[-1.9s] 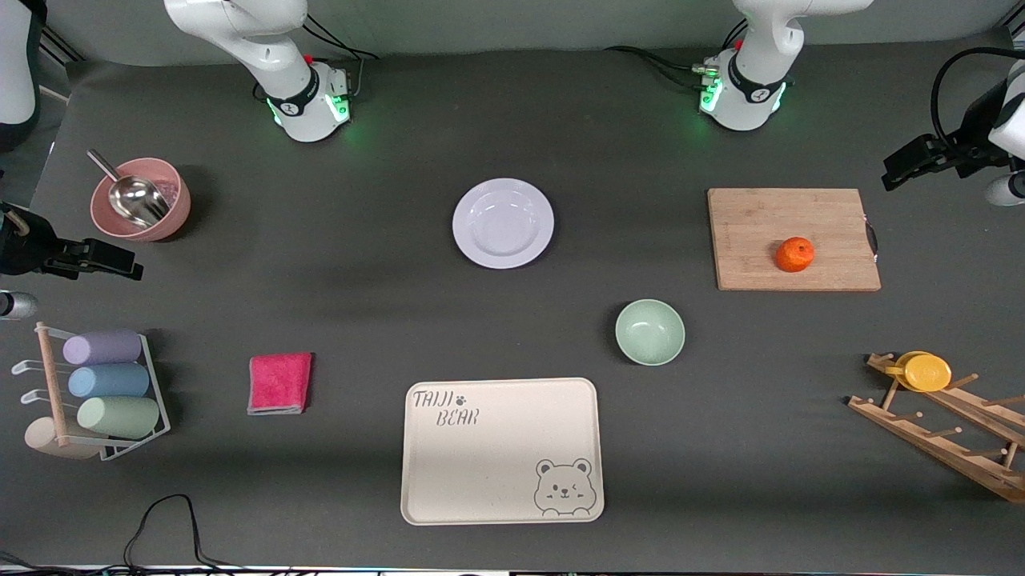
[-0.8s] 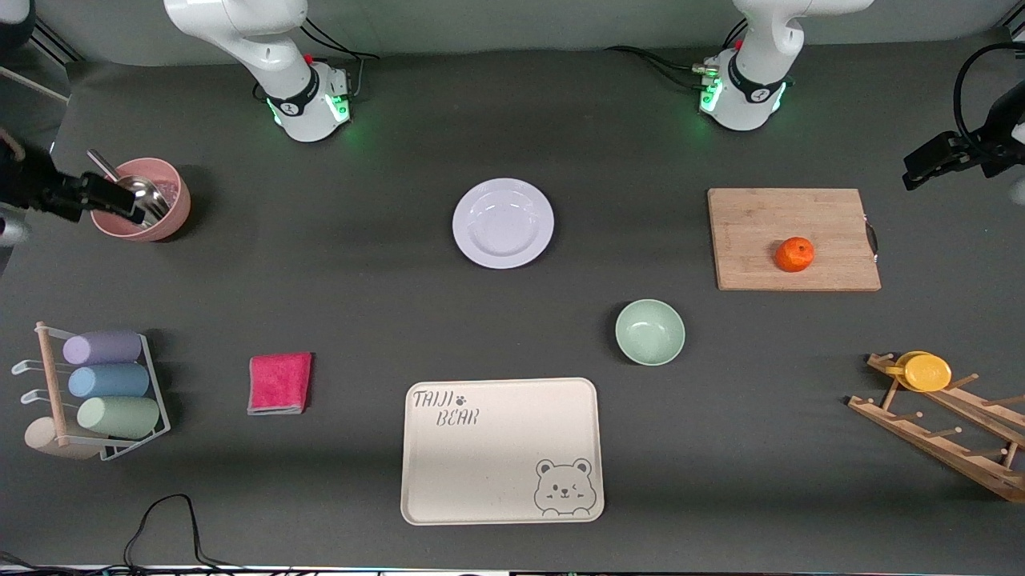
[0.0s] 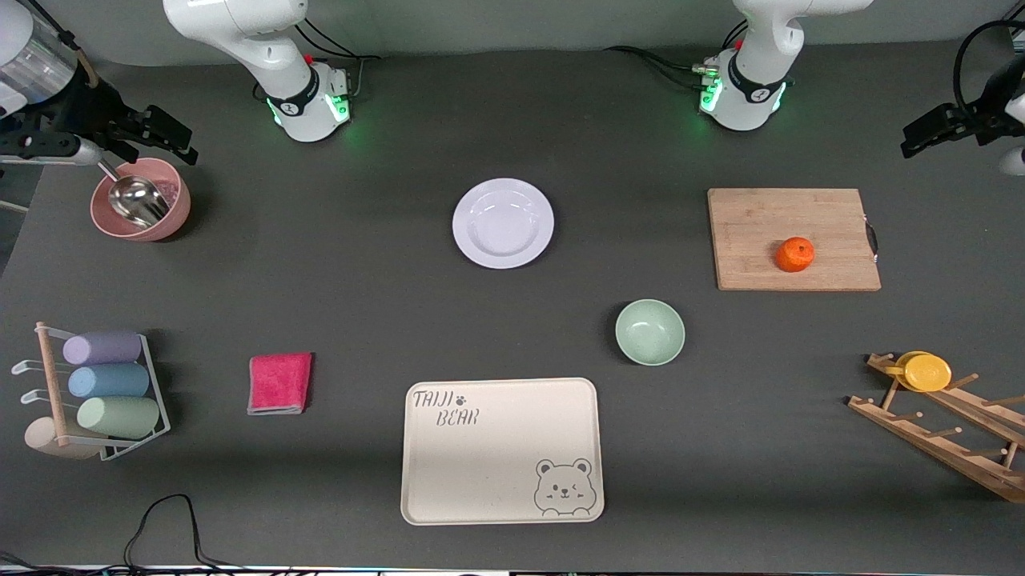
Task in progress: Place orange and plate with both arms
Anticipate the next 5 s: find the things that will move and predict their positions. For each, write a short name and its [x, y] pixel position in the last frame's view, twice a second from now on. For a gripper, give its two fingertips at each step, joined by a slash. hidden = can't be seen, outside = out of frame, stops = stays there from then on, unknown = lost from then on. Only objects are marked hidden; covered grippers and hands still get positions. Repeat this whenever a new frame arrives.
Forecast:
orange: [794, 254] [794, 254] [794, 254] [794, 254] [794, 254] [794, 254] [840, 214] [872, 181] [855, 180] [727, 186] hidden
robot's left gripper: [904, 154]/[973, 142] [833, 219]/[886, 211] [803, 244]/[849, 236] [780, 258]/[822, 251] [775, 259]/[815, 253] [779, 259]/[808, 255] [802, 240]/[834, 236] [863, 174]/[906, 171] [865, 178]/[911, 174] [702, 192]/[742, 182] [559, 199]/[593, 188]
robot's right gripper: [142, 159]/[196, 161] [236, 184]/[277, 178] [320, 202]/[344, 188] [376, 219]/[386, 202] [402, 223]/[408, 206] [408, 219]/[412, 204] [408, 223]/[413, 210] [413, 223]/[416, 215] stops

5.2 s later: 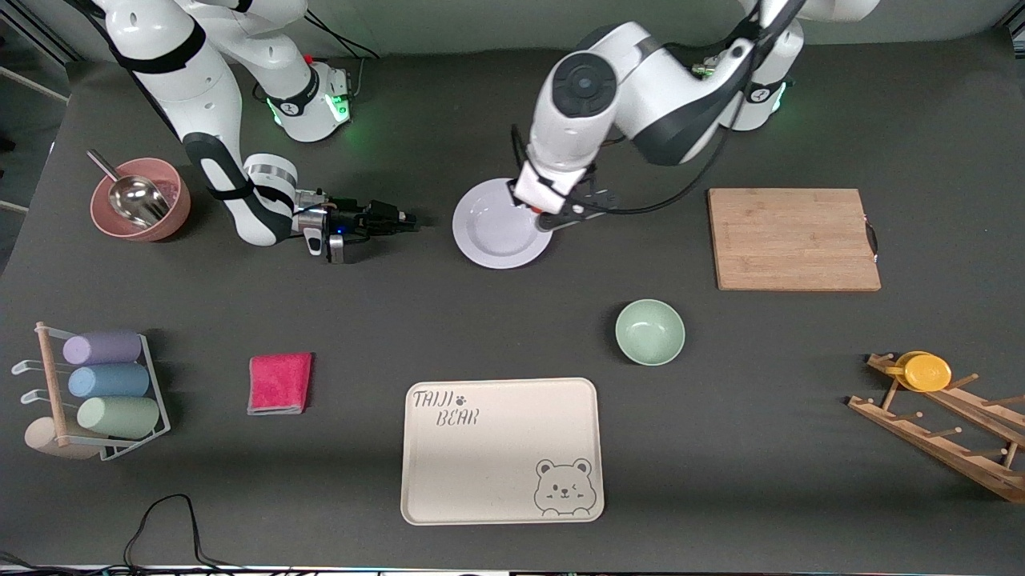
robot's left gripper: [525, 202]/[558, 191] [491, 219]/[519, 209] [485, 215]/[511, 205] [487, 221]/[513, 211] [481, 224]/[518, 209] [507, 246]/[545, 229] [627, 280]/[678, 261] [781, 279]/[843, 266] [885, 246]/[952, 235] [876, 238]/[942, 229] [868, 237]/[934, 229]
robot's right gripper: [414, 226]/[417, 220] [415, 228]/[417, 220] [415, 228]/[417, 221] [415, 228]/[417, 221] [415, 229]/[418, 221] [429, 233]/[431, 226] [450, 236]/[453, 229] [464, 237]/[467, 230] [467, 235]/[467, 235] [465, 243]/[466, 242] [455, 243]/[455, 242]

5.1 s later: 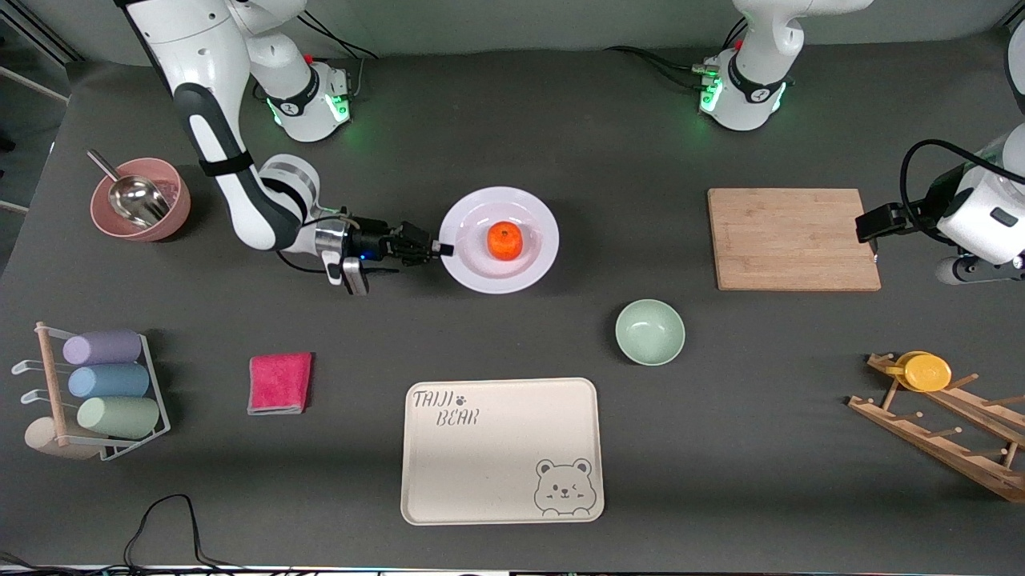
orange: [505, 240] [501, 315] [500, 421] stops
pale lavender plate: [500, 240] [497, 315] [493, 419] stops
robot's right gripper: [455, 251]/[455, 250] [447, 345]/[447, 345] [444, 432]/[444, 432] [450, 441]/[450, 441] [450, 438]/[450, 438] [448, 436]/[450, 436] [440, 432]/[447, 434] [375, 426]/[397, 424] [227, 403]/[270, 391] [121, 312]/[175, 306] [91, 270]/[150, 267]

